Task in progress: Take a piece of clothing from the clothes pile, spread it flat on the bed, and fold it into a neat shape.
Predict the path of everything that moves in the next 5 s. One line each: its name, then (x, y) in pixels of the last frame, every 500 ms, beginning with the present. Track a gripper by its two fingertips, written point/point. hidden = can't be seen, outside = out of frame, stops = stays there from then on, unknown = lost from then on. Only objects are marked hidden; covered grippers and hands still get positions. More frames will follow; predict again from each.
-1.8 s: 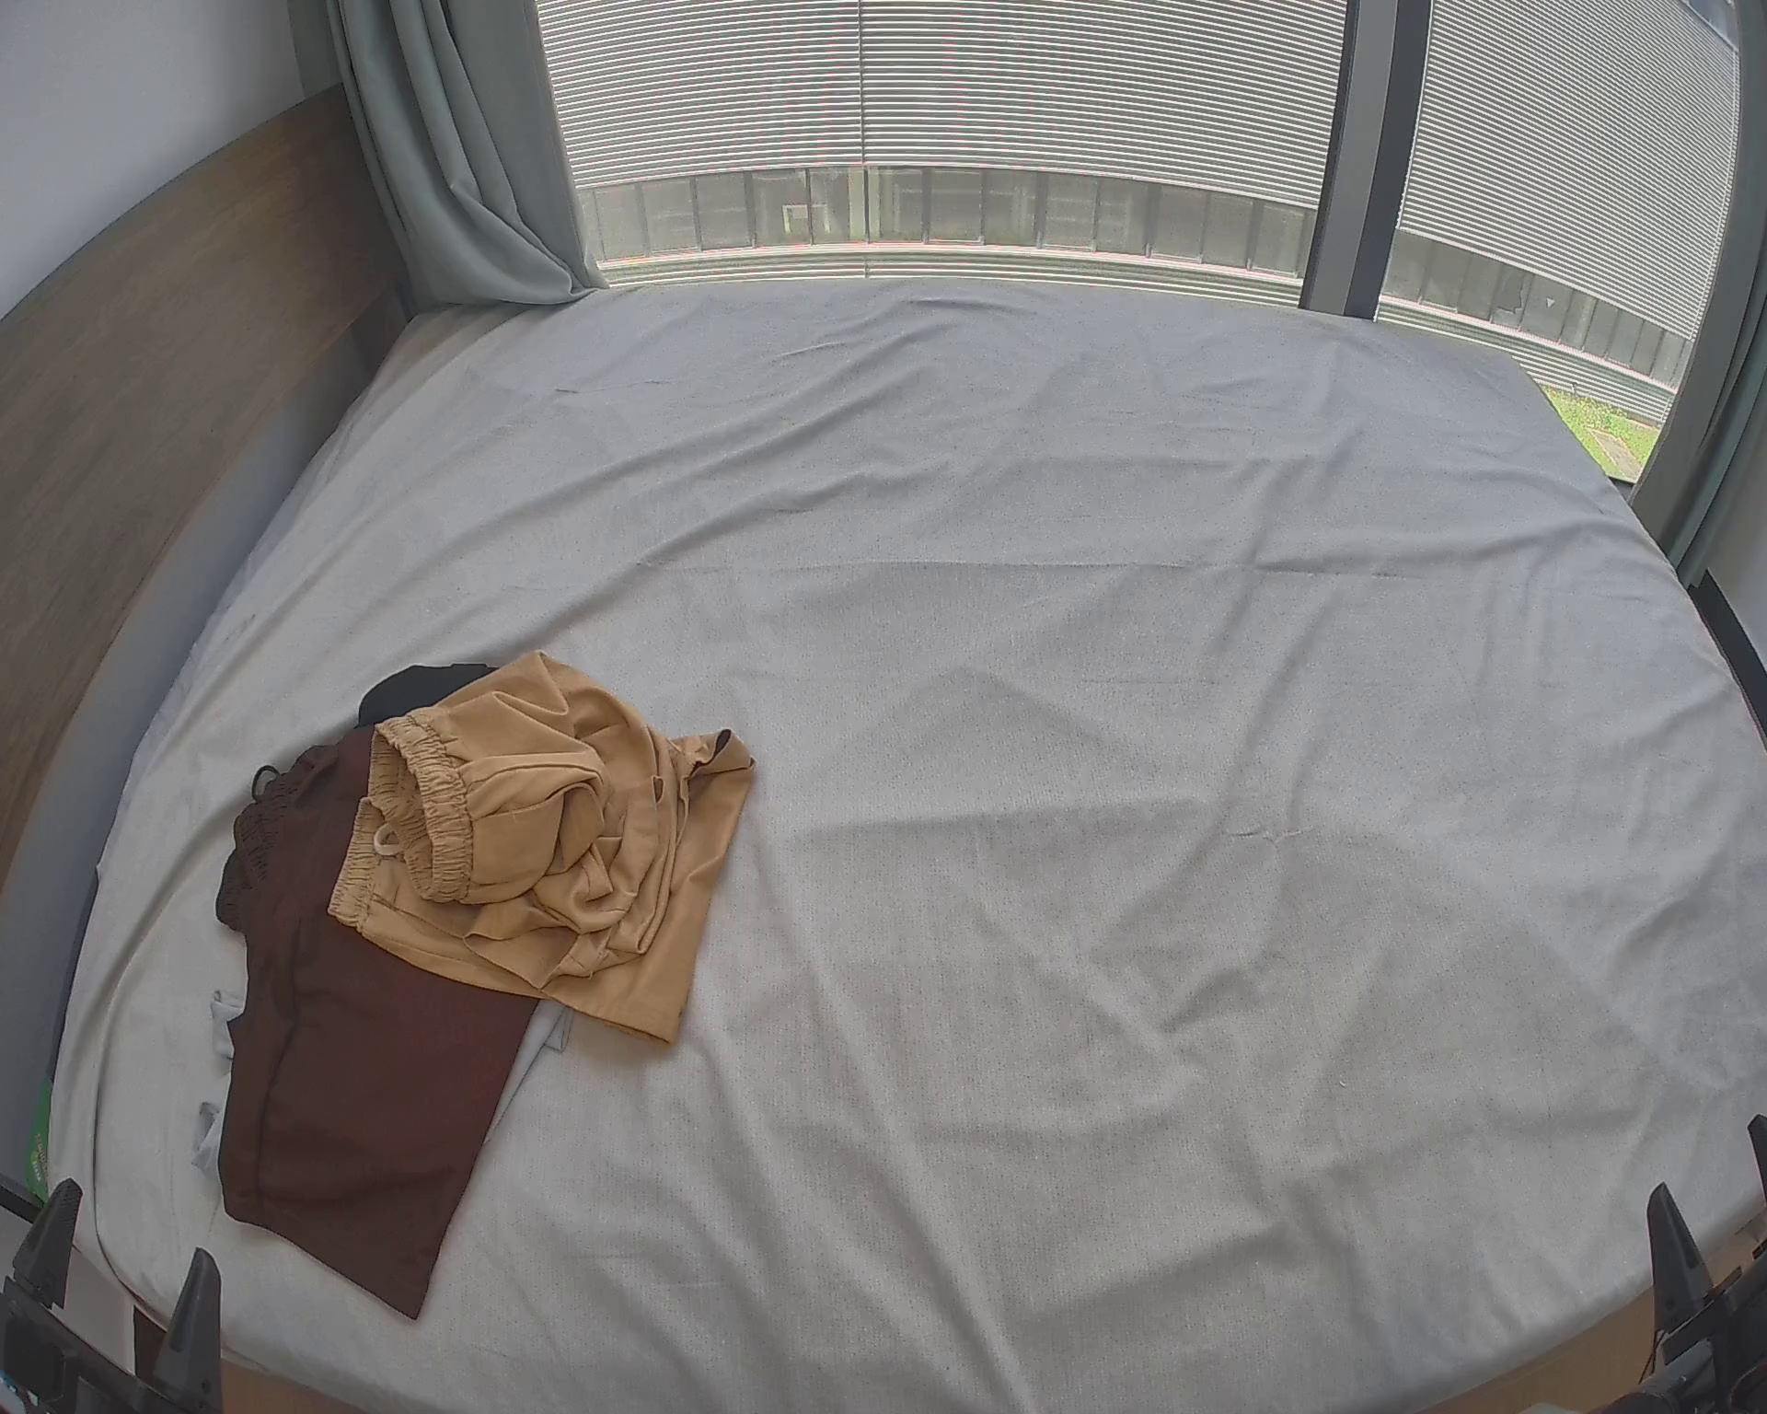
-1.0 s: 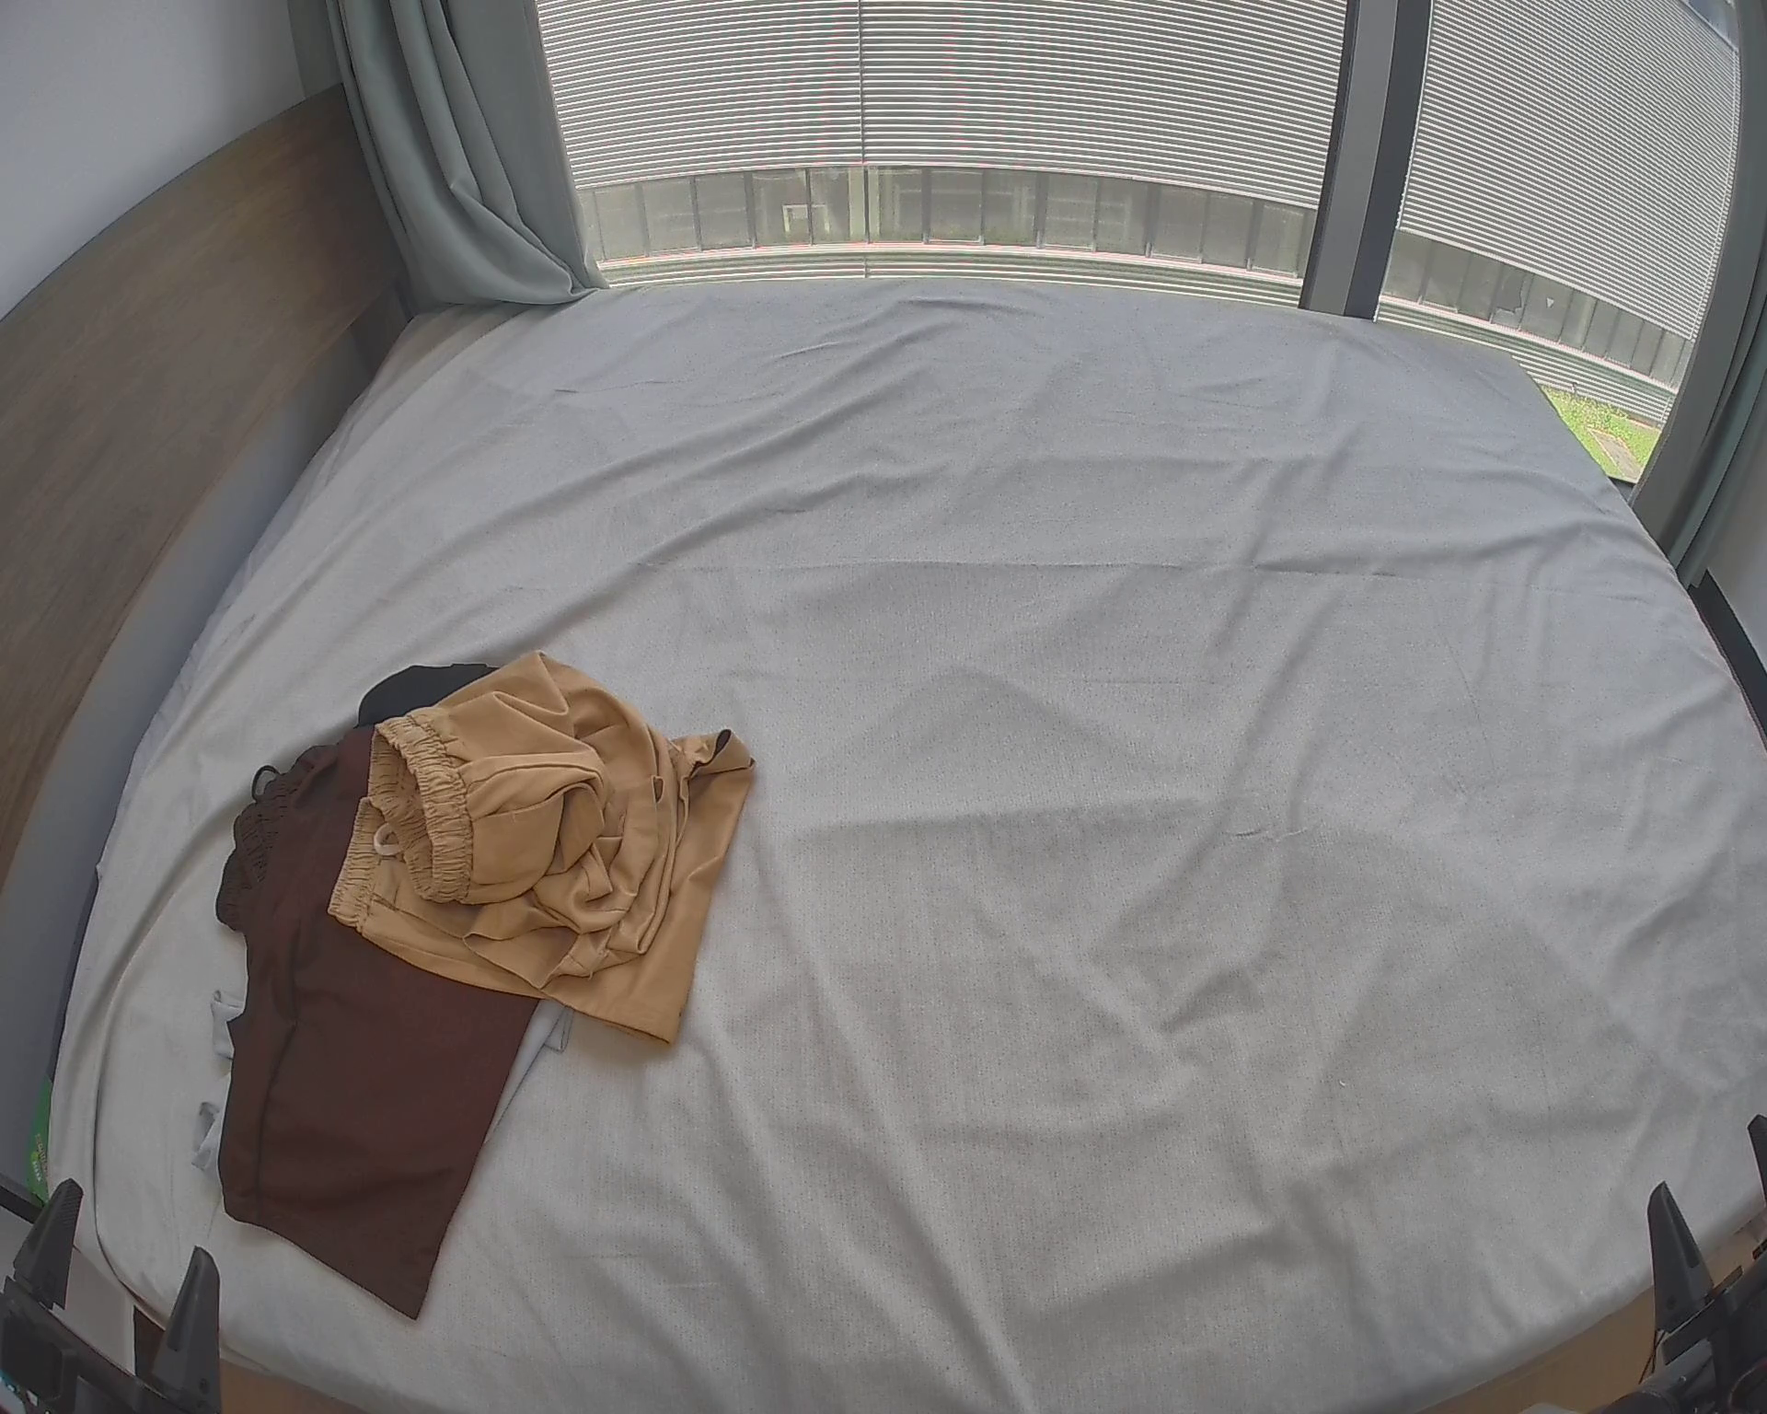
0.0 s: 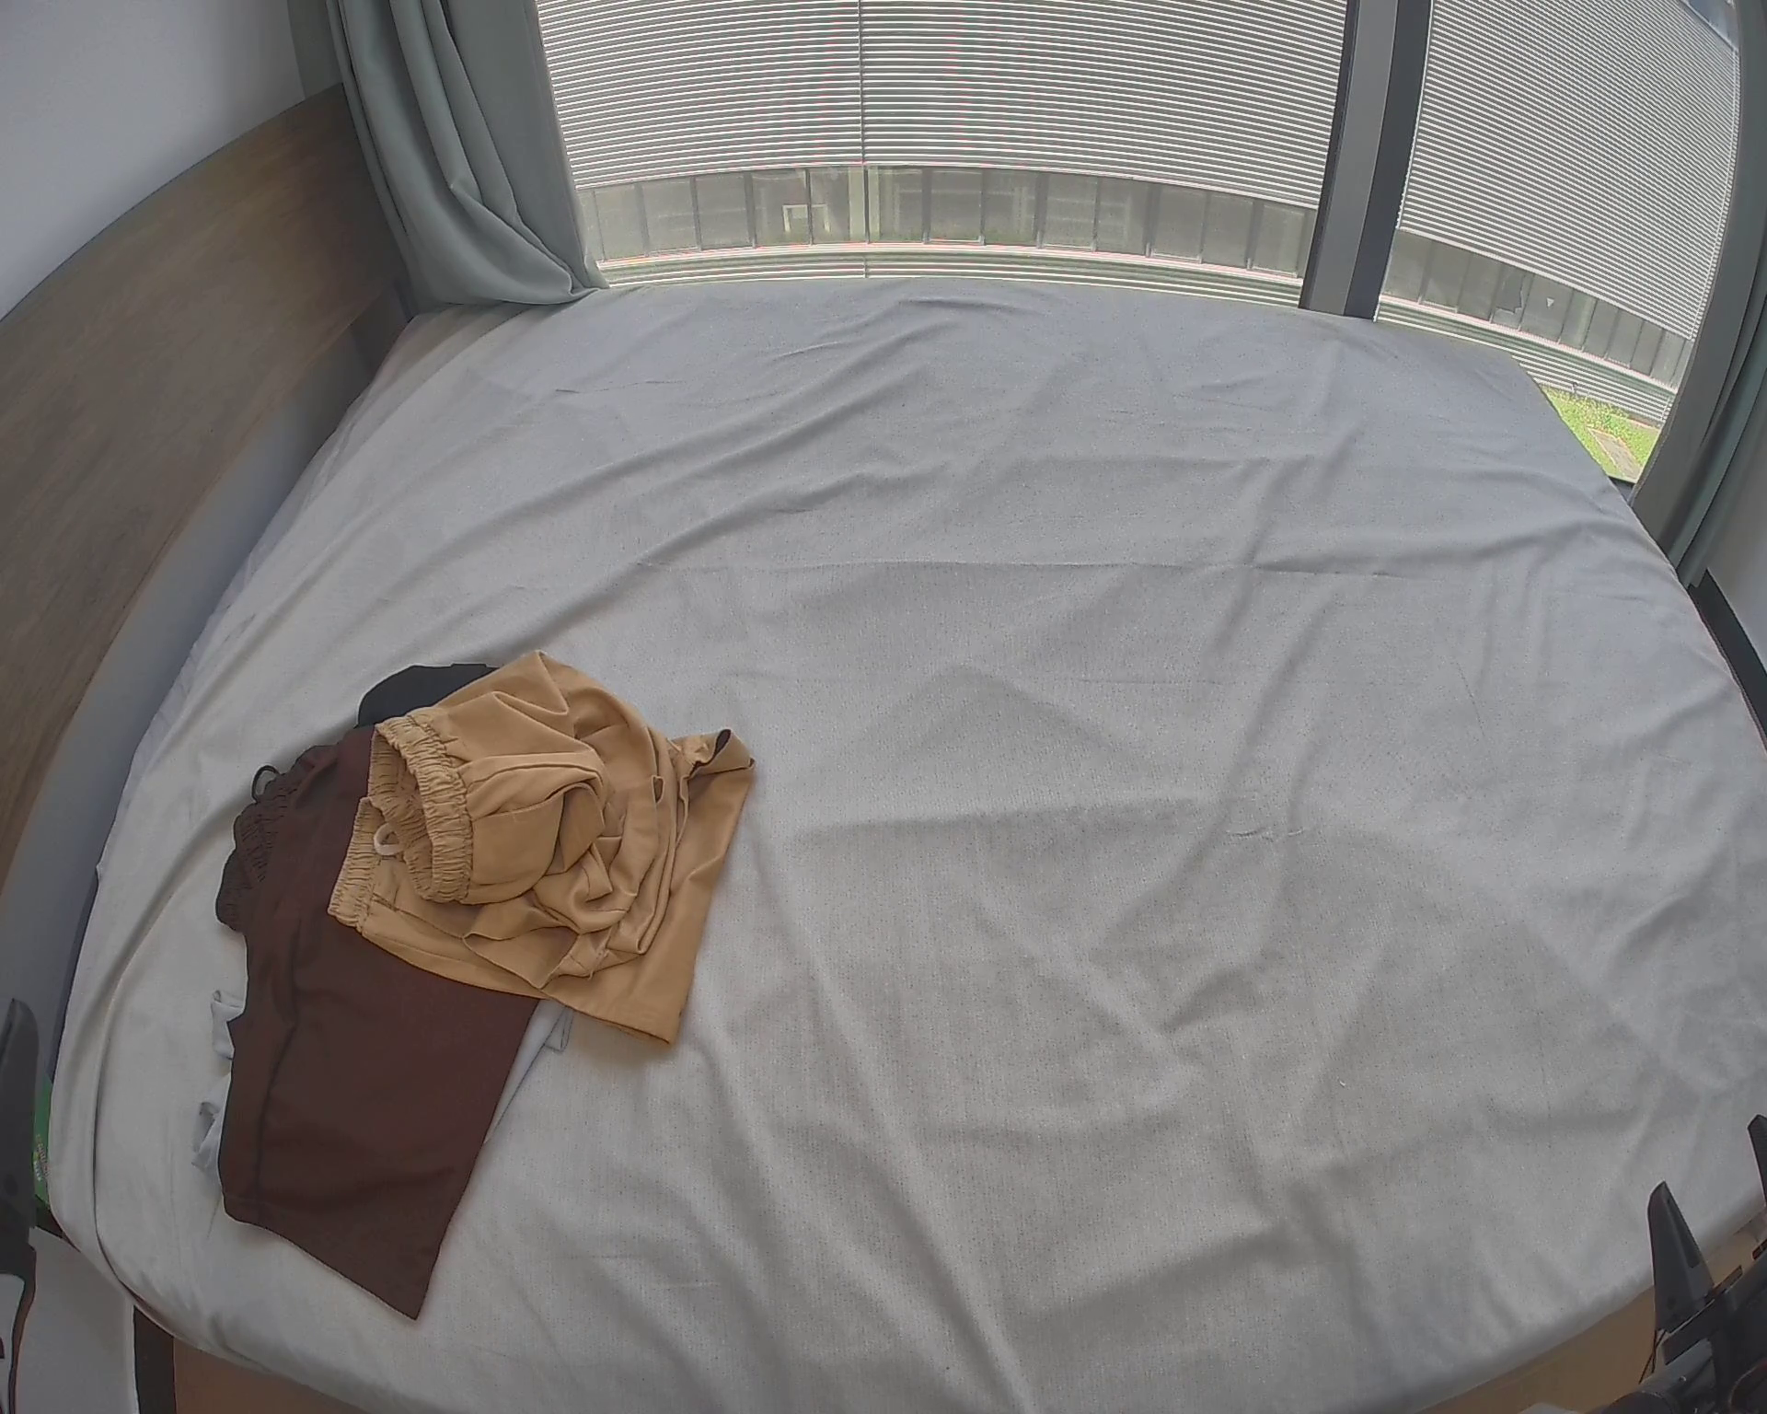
robot's left gripper: outside/(25, 1009) (3, 943)/(92, 979) (79, 871)/(168, 877) (140, 786)/(228, 778) (209, 797)/(296, 783) (277, 761)/(365, 745) (344, 775)/(434, 765) (382, 803)/(471, 792) (427, 819)/(517, 809) (457, 815)/(548, 805) (482, 810)/(552, 804)

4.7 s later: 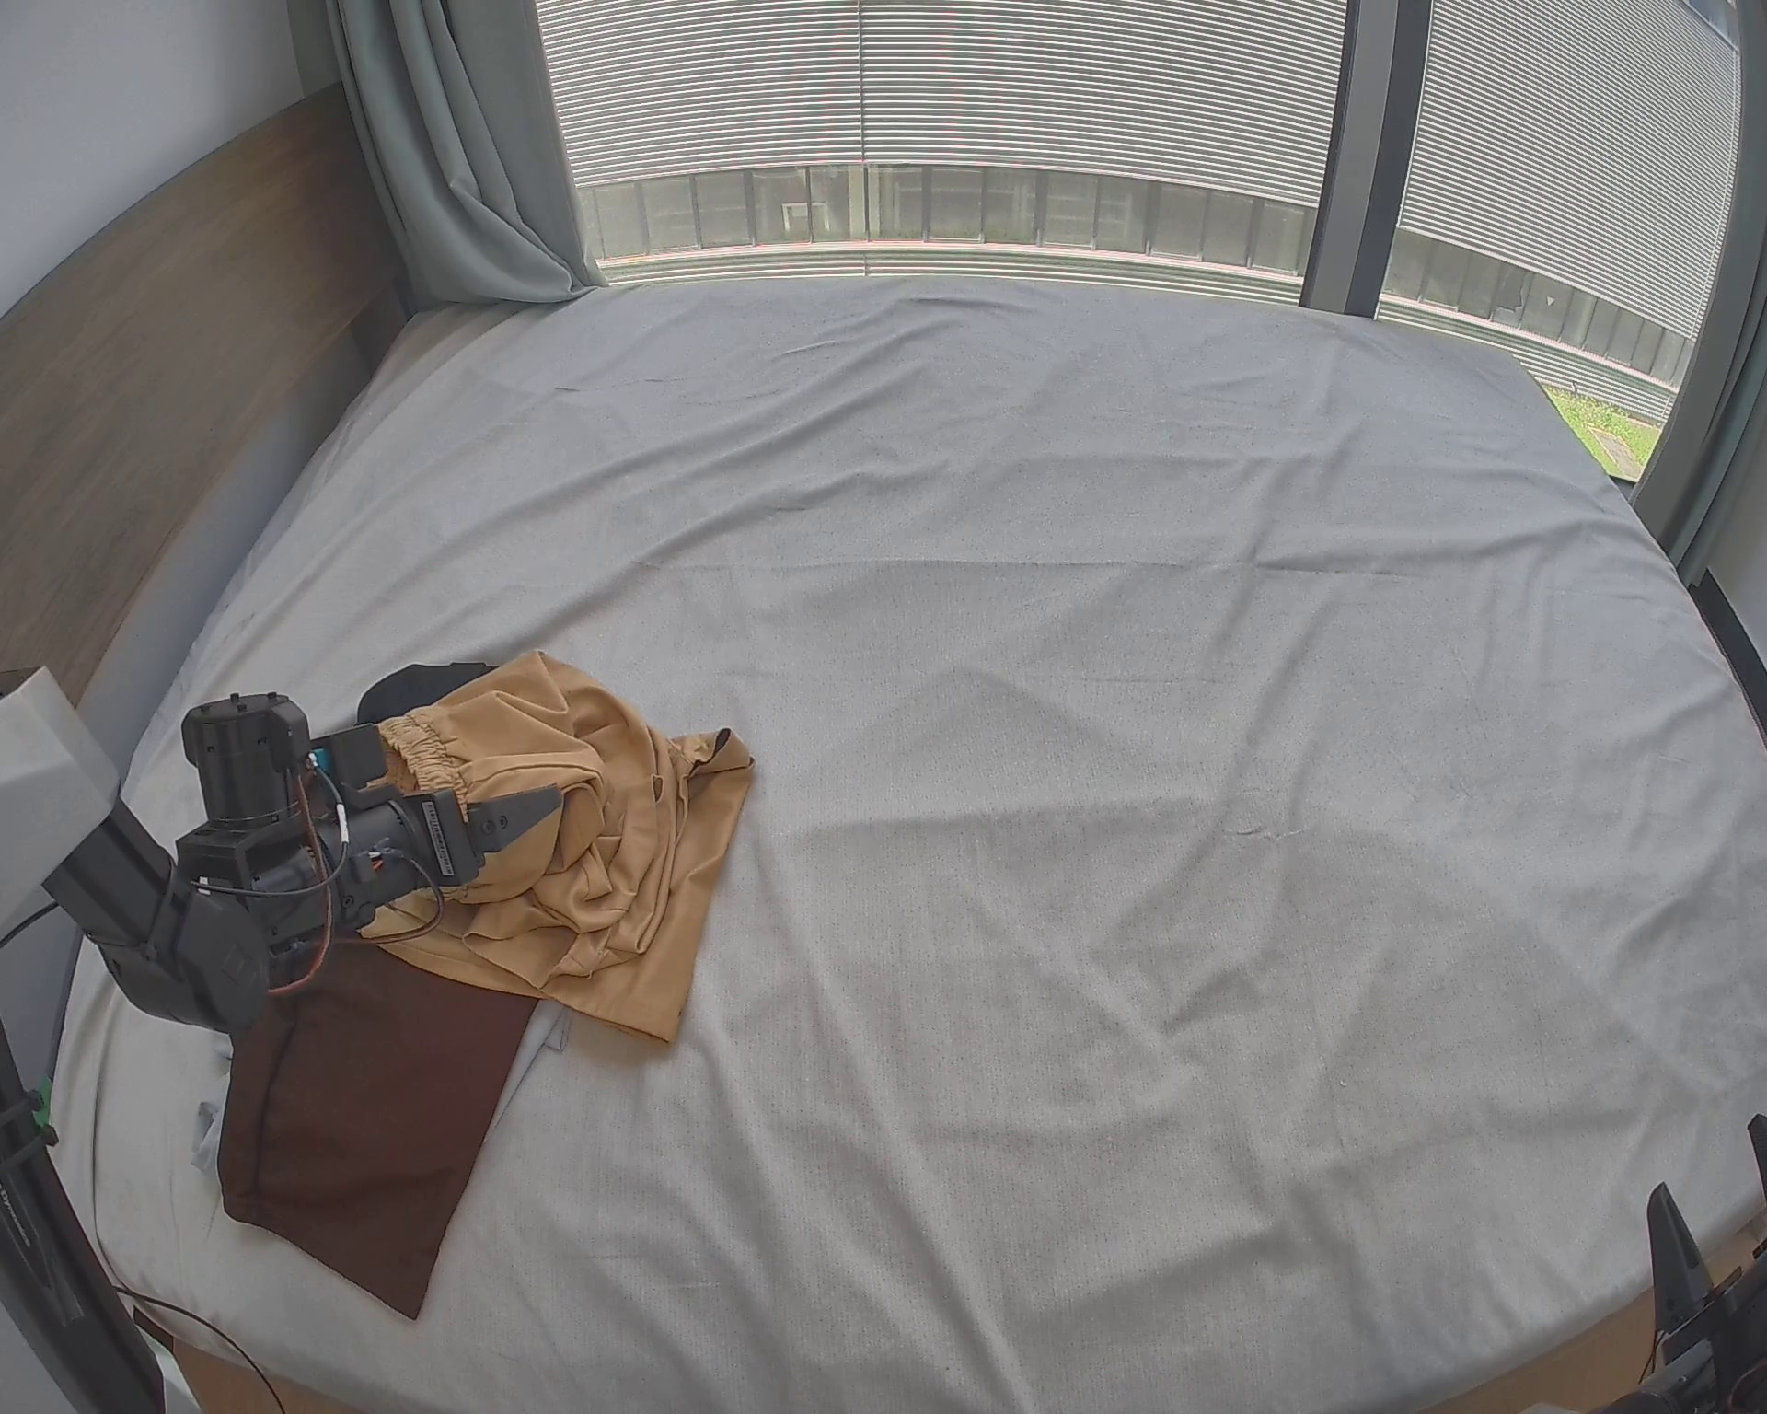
tan drawstring shorts: (547, 845) (549, 847) (551, 849) (552, 853) (555, 851) (558, 845) (564, 845) (591, 842) (648, 834) (704, 826) (812, 848)
robot's left gripper: (468, 808)/(559, 799) (511, 807)/(522, 806) (509, 812)/(514, 811) (499, 830)/(504, 829) (500, 826)/(505, 826) (485, 796)/(490, 795) (486, 824)/(491, 823) (499, 809)/(503, 807) (569, 682)/(573, 677) (651, 577)/(655, 569) (801, 575)/(807, 567)

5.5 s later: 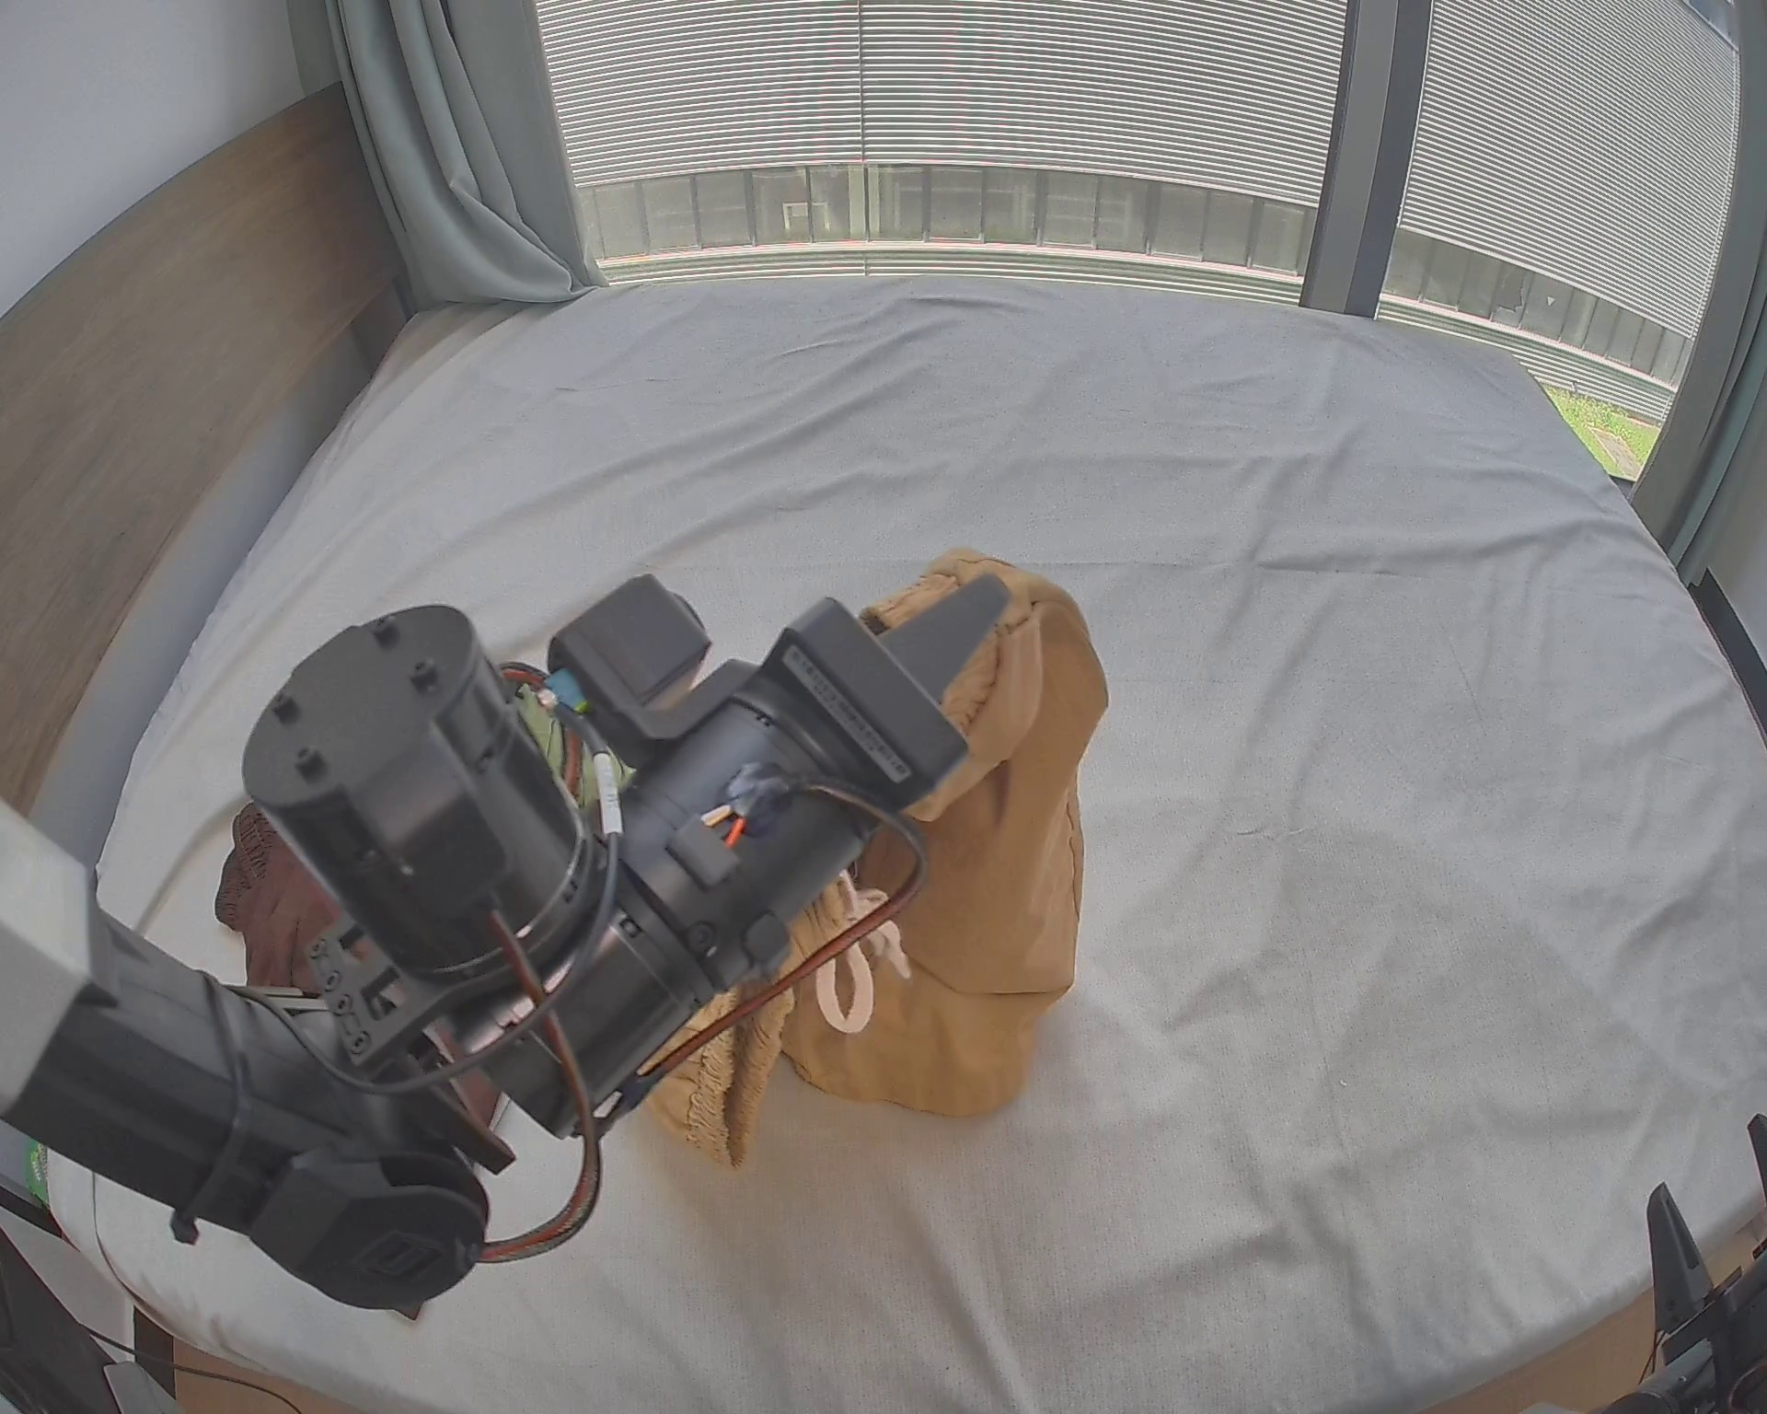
tan drawstring shorts: (906, 867) (976, 900) (1045, 938) (1245, 953) (1337, 902) (1200, 926) (1063, 950) (1047, 975) (1028, 991) (1008, 1014) (983, 1008)
robot's left gripper: (986, 600)/(994, 594) (1160, 690)/(1168, 685) (1338, 751)/(1347, 748) (1610, 556)/(1619, 550) (1487, 435)/(1495, 426) (1090, 632)/(1097, 627) (969, 722)/(974, 719) (861, 815)/(867, 815) (749, 848)/(754, 850) (669, 915)/(673, 920) (622, 899)/(627, 903)

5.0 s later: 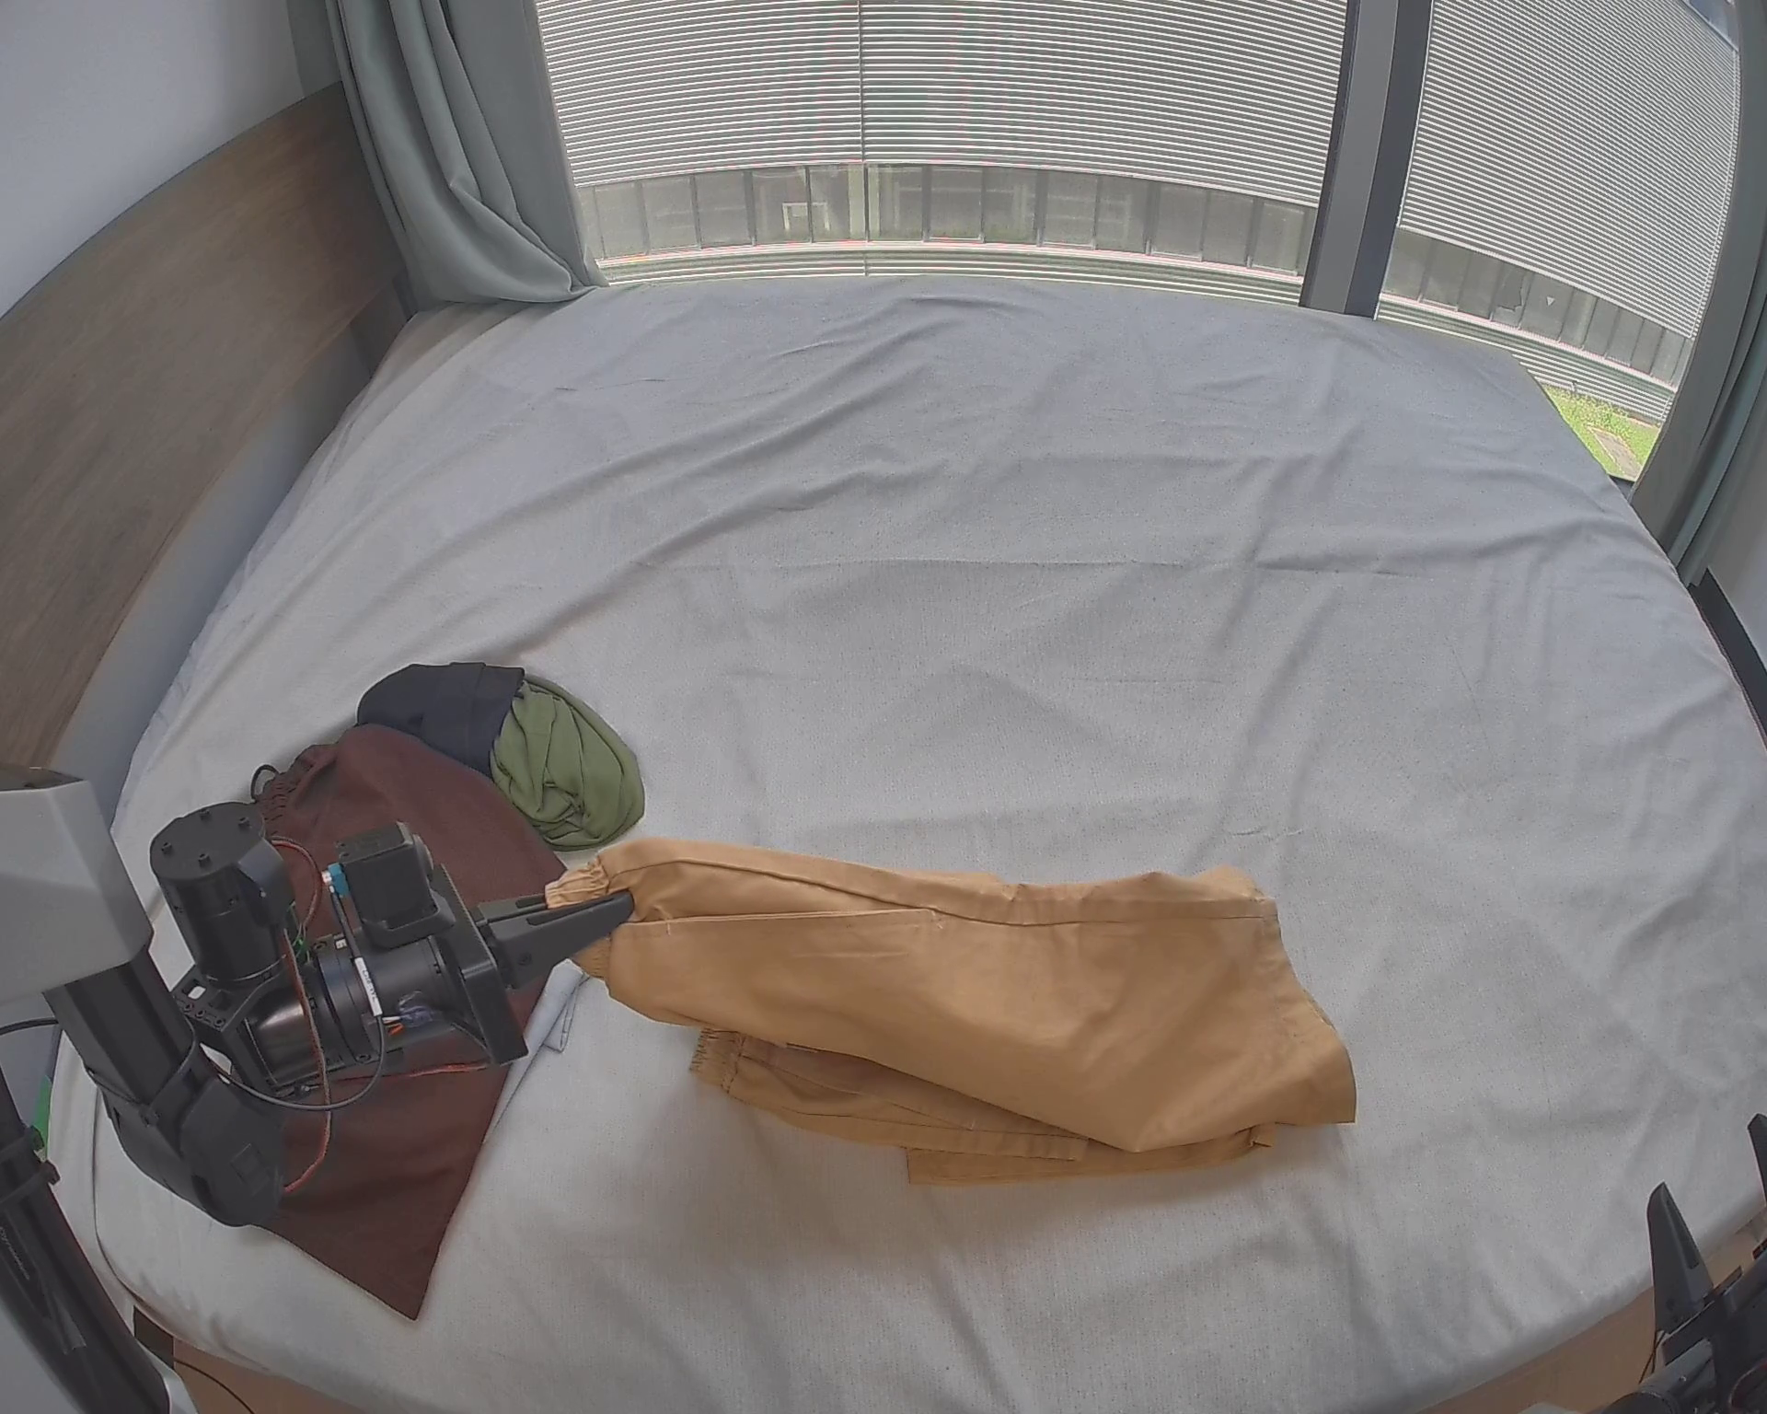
robot's right gripper: (1661, 1186)/(1755, 1119) (1661, 1186)/(1754, 1120) (1663, 1184)/(1755, 1119) (1745, 1115)/outside (1709, 1023)/outside (1609, 1015)/(1677, 948) (1515, 901)/(1586, 851) (1397, 910)/(1470, 877) (1359, 926)/(1428, 904) (1298, 929)/(1367, 915) (1262, 922)/(1328, 923)

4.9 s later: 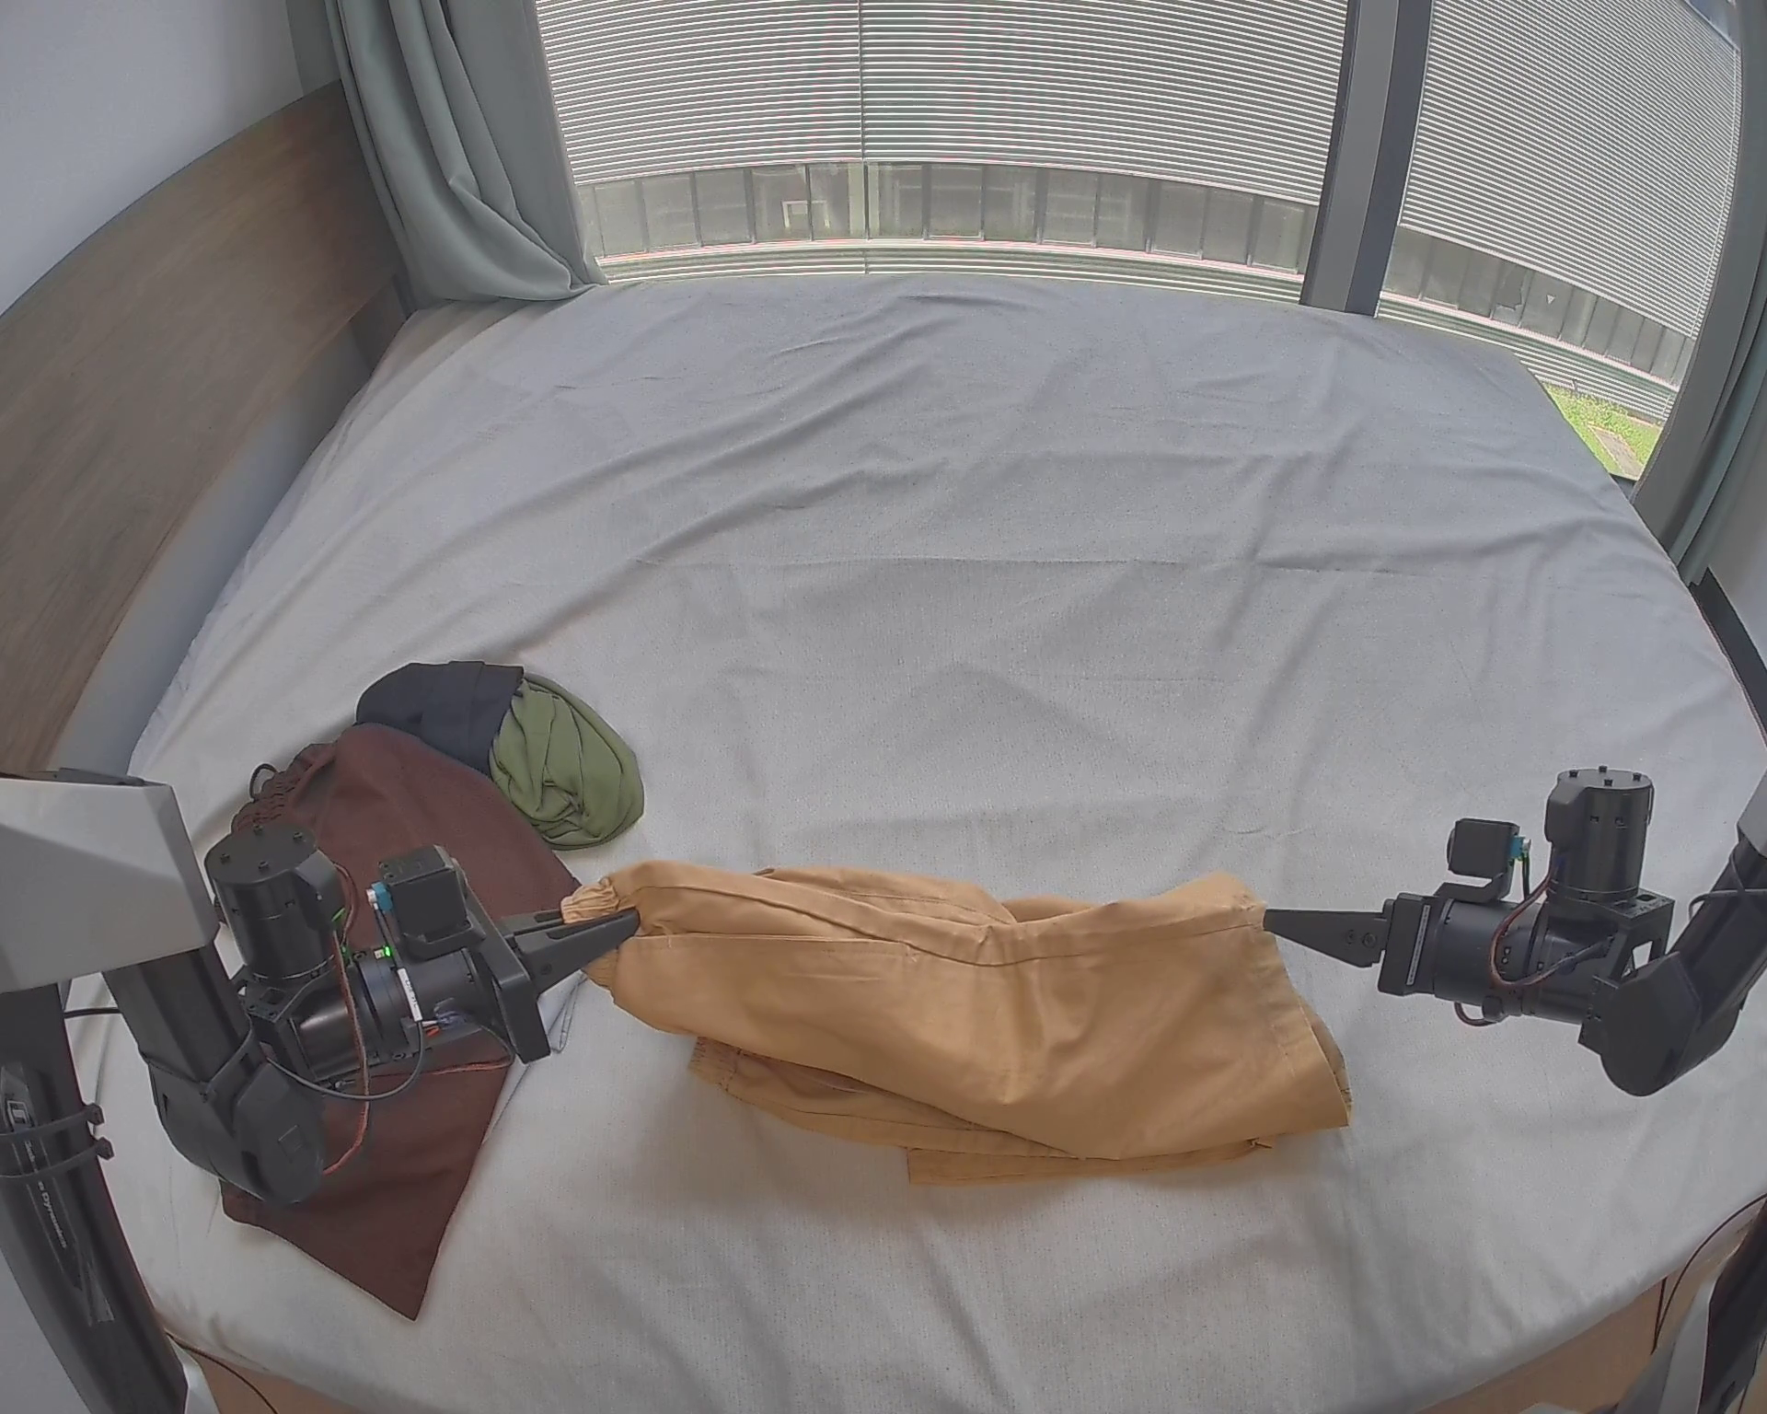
robot's left gripper: (632, 917)/(636, 921) (620, 899)/(624, 903) (618, 896)/(623, 901) (626, 904)/(630, 909) (627, 908)/(632, 913) (627, 907)/(631, 911) (624, 899)/(629, 904) (608, 882)/(612, 885) stops
robot's right gripper: (1269, 913)/(1335, 914) (1232, 935)/(1298, 944) (1217, 942)/(1284, 952) (1198, 922)/(1262, 937) (1200, 947)/(1252, 951) (1204, 929)/(1255, 931) (1235, 959)/(1237, 959) (1237, 1033)/(1240, 1032) (1222, 1103)/(1225, 1102) (1186, 1031)/(1242, 1011) (1186, 1045)/(1242, 1023)

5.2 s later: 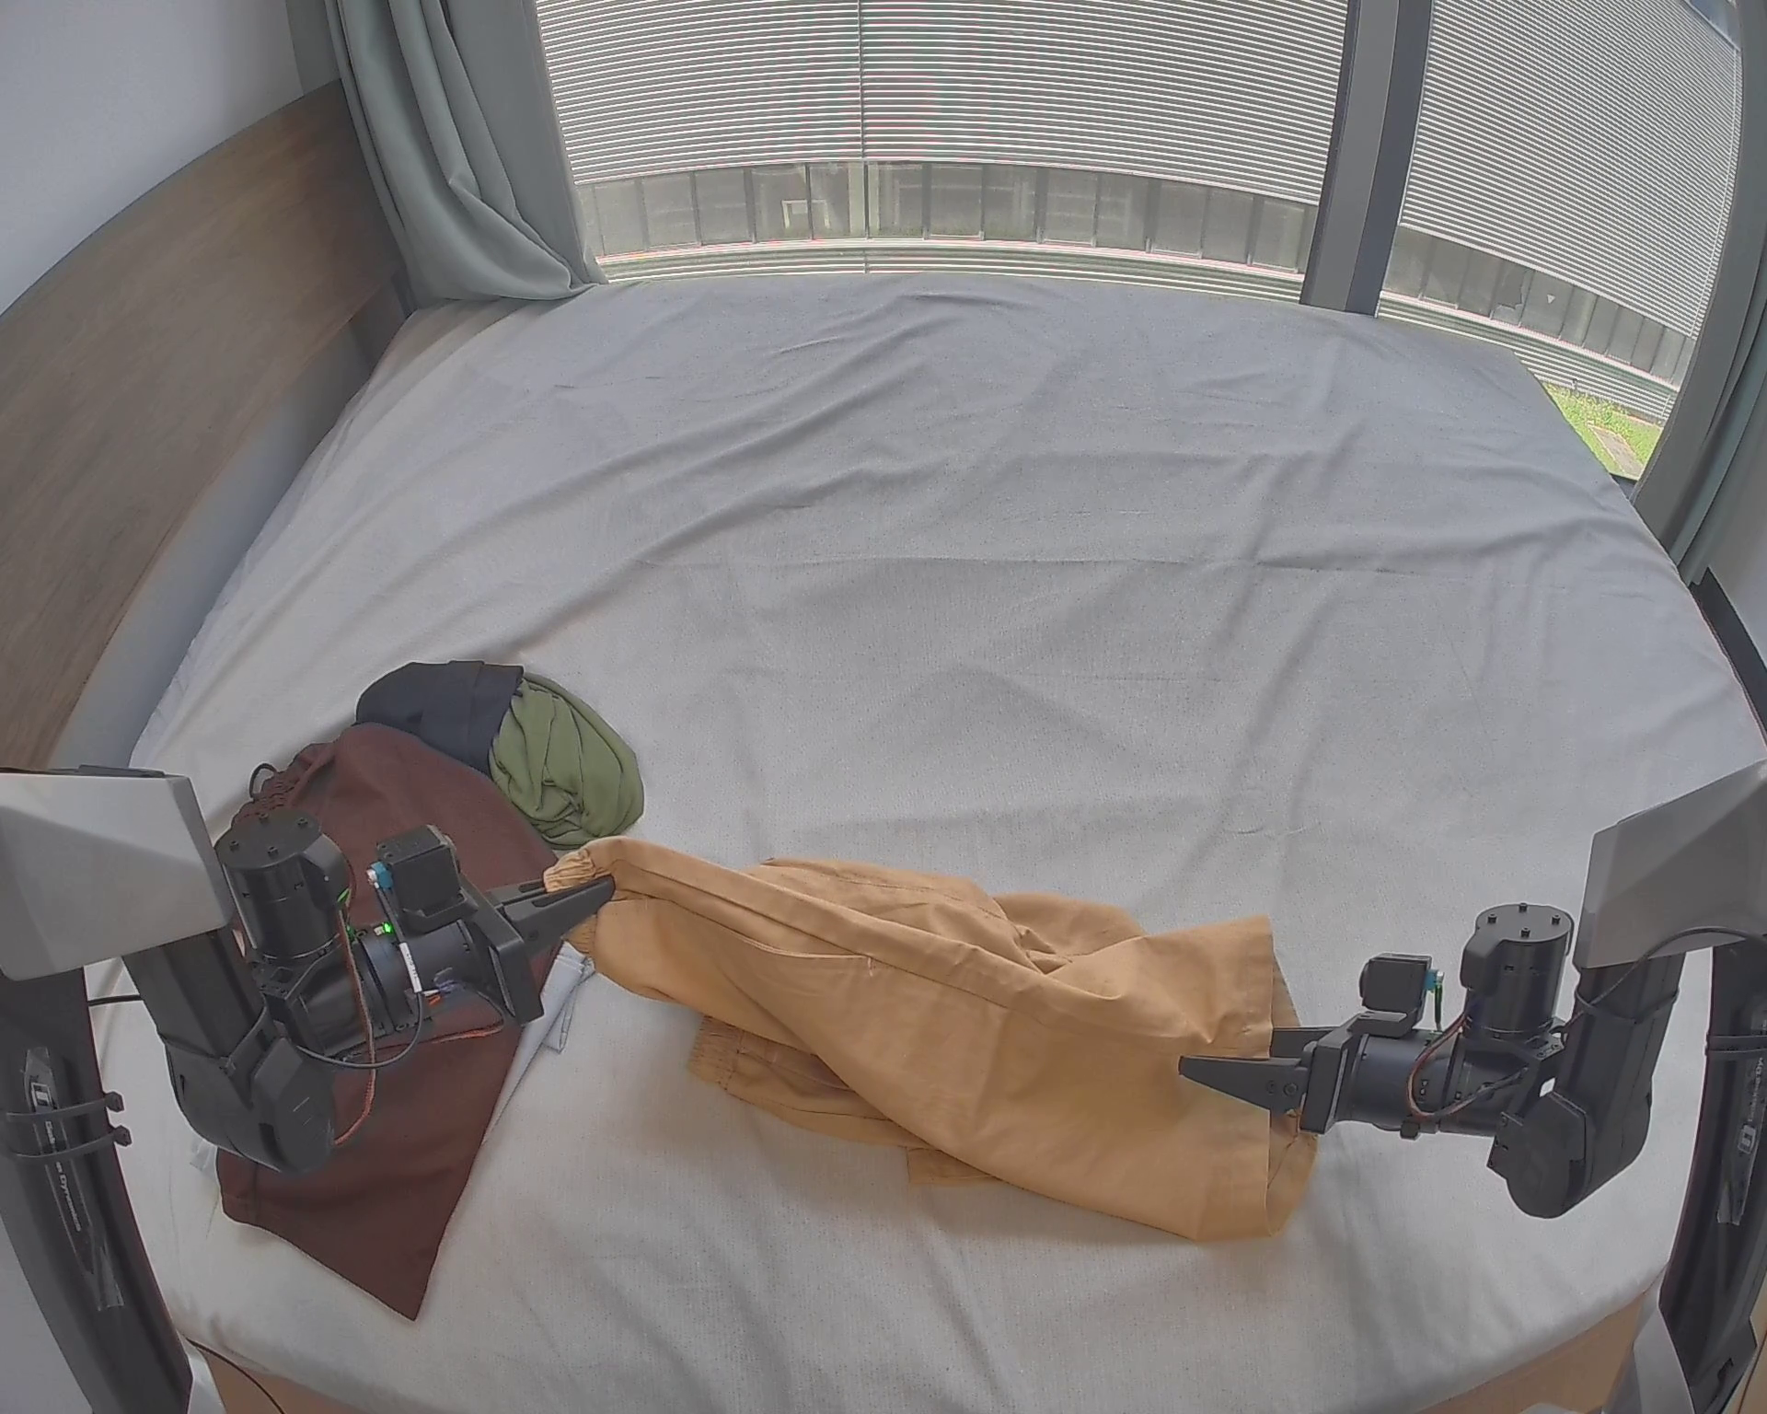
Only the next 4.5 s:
tan drawstring shorts: (972, 1030) (972, 1029) (972, 1027) (970, 1026) (968, 1026) (966, 1028) (966, 1021) (963, 1000) (954, 980) (944, 958)
robot's left gripper: (604, 882)/(609, 886) (603, 881)/(608, 885) (594, 875)/(599, 879) (590, 875)/(595, 878) (589, 874)/(594, 877) (592, 874)/(596, 878) (592, 871)/(597, 874) (596, 830)/(601, 833) (589, 754)/(593, 756) (568, 729)/(571, 731)
robot's right gripper: (1184, 1058)/(1241, 1031) (1219, 1047)/(1221, 1046) (1259, 1046)/(1260, 1043) (1260, 1035)/(1262, 1032) (1200, 1071)/(1221, 1028) (1168, 1084)/(1190, 1038) (1182, 1029)/(1183, 1026) (1201, 955)/(1202, 952) (1218, 912)/(1219, 908) (1240, 864)/(1241, 860)

